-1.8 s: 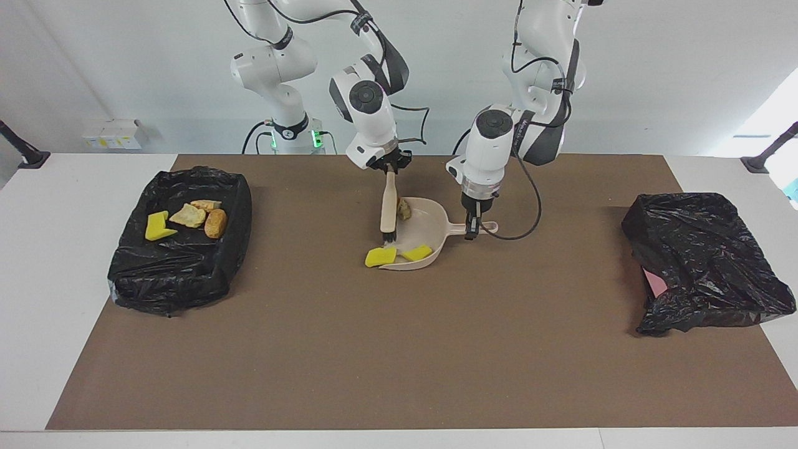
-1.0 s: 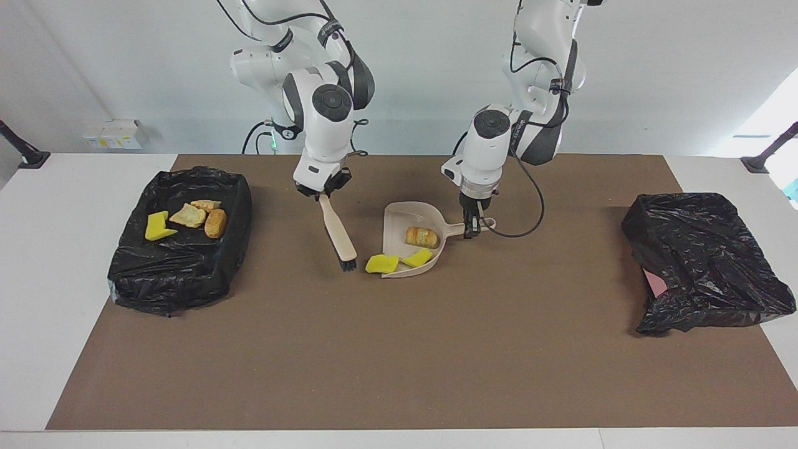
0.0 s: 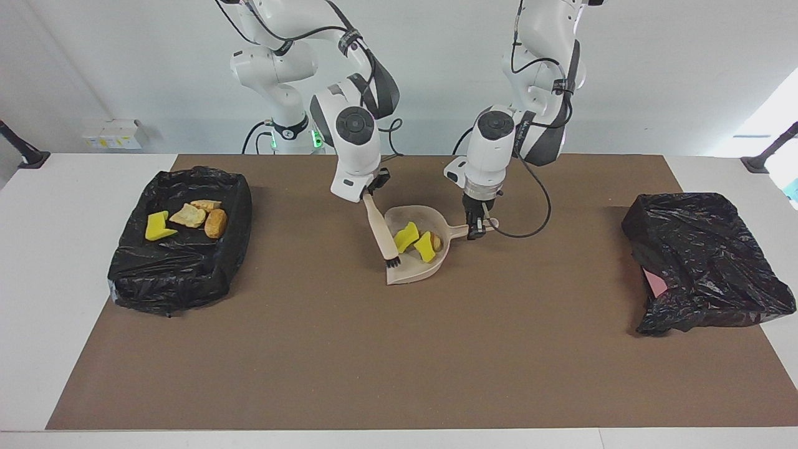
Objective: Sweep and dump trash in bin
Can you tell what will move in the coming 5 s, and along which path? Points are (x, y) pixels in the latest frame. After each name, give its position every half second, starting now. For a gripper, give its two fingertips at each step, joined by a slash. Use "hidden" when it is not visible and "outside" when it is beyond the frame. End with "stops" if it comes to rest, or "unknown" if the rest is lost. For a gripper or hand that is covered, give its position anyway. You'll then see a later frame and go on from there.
beige hand brush: (380, 227) (355, 200) (378, 185) (394, 185) stops
beige dustpan: (423, 242) (432, 251) (457, 265) (519, 259) (606, 228) (644, 215) (711, 214) (734, 231) (755, 224) (767, 207) (747, 213)
yellow sponge piece: (407, 236) (413, 248) (438, 262) (500, 254) (588, 221) (626, 208) (689, 209) (694, 236) (682, 247) stops
yellow sponge piece: (425, 247) (432, 255) (460, 270) (525, 266) (614, 235) (653, 222) (719, 218) (723, 244) (708, 257) stops
brown bread roll: (425, 241) (437, 248) (464, 261) (526, 257) (612, 229) (650, 214) (720, 210) (727, 231) (714, 240) (708, 243) (707, 246)
robot's left gripper: (474, 231)/(476, 239) (493, 241)/(496, 251) (526, 256)/(531, 265) (584, 245)/(589, 255) (667, 220)/(673, 230) (731, 193)/(739, 202) outside outside outside outside (779, 174)/(793, 182)
robot's right gripper: (350, 182)/(359, 180) (359, 143)/(368, 144) (389, 146)/(397, 146) (389, 156)/(397, 156) (386, 158)/(404, 158) (374, 173)/(406, 174) (344, 192)/(380, 190) (293, 185)/(335, 187) (241, 151)/(282, 158) (164, 122)/(206, 126) (160, 151)/(205, 156)

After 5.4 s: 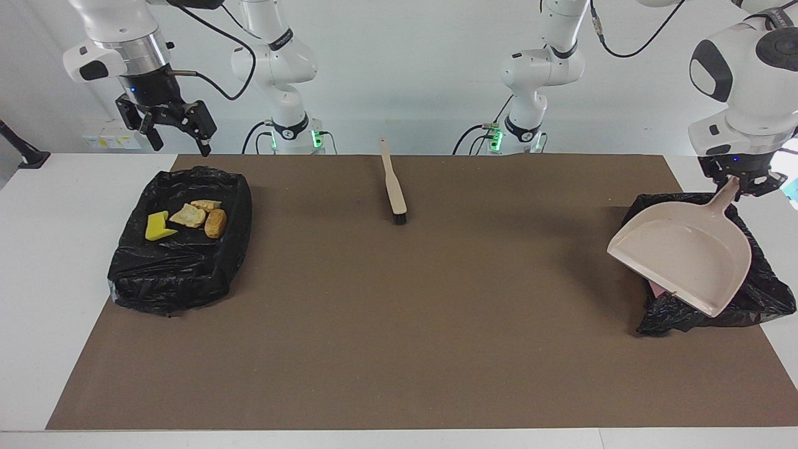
beige dustpan: (686, 251) (671, 258) (538, 258) (468, 261) (418, 285) (395, 292) stops
robot's left gripper: (725, 188)/(741, 195) (632, 201)/(647, 206) (535, 196)/(549, 200) (473, 200)/(485, 203) (418, 230)/(430, 232) (399, 240)/(412, 242) (424, 246)/(460, 247) (490, 270)/(528, 268) (555, 267)/(593, 268) (599, 243)/(638, 245) (609, 196)/(652, 198)
robot's right gripper: (162, 148)/(206, 153) (189, 142)/(231, 147) stops

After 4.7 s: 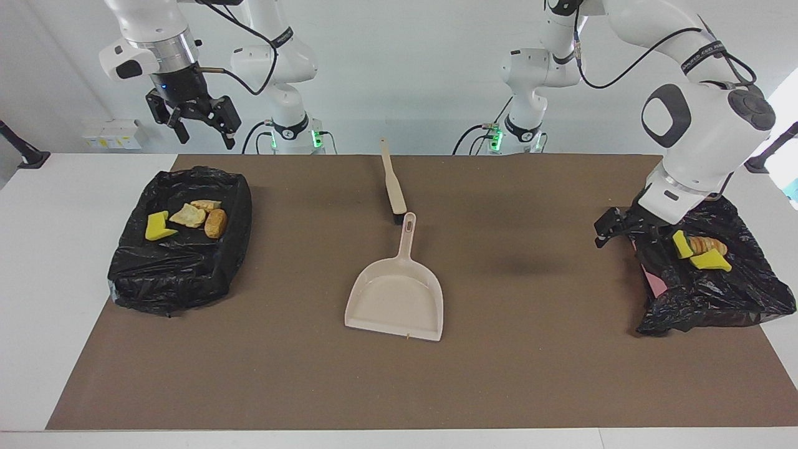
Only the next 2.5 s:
robot's left gripper: (603, 224)/(643, 226) (626, 179)/(669, 181) (622, 167)/(665, 168) (621, 153)/(664, 155) (622, 144)/(665, 147) (622, 144)/(666, 147)

